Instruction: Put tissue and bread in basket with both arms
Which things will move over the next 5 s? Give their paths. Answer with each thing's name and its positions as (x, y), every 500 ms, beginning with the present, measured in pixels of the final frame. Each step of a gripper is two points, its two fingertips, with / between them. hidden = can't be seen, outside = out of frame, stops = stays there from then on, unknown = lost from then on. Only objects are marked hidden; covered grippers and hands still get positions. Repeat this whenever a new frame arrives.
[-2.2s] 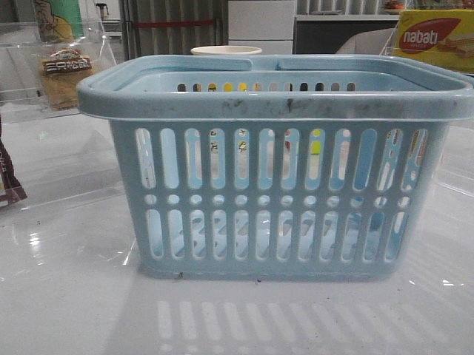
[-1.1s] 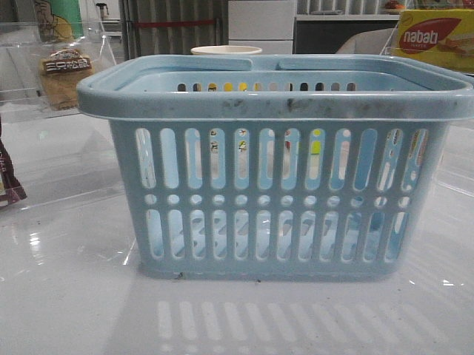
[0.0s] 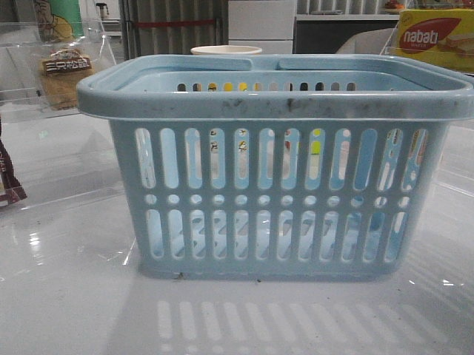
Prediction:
black tissue pack: hidden hidden hidden hidden hidden hidden hidden (321, 21) (320, 58) (317, 120) (314, 183)

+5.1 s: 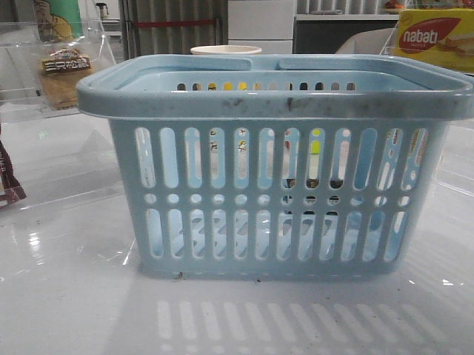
bread in clear wrapper: (67, 76) (67, 76) (67, 76) (67, 74) (68, 69) (65, 52) (135, 23) (201, 24) (223, 86) (246, 148) (263, 194)
left gripper: outside (23, 58)/(0, 67) (43, 54)/(0, 62) (63, 60)/(22, 72) (59, 59)/(32, 68) (50, 35)/(40, 42) outside outside outside outside outside

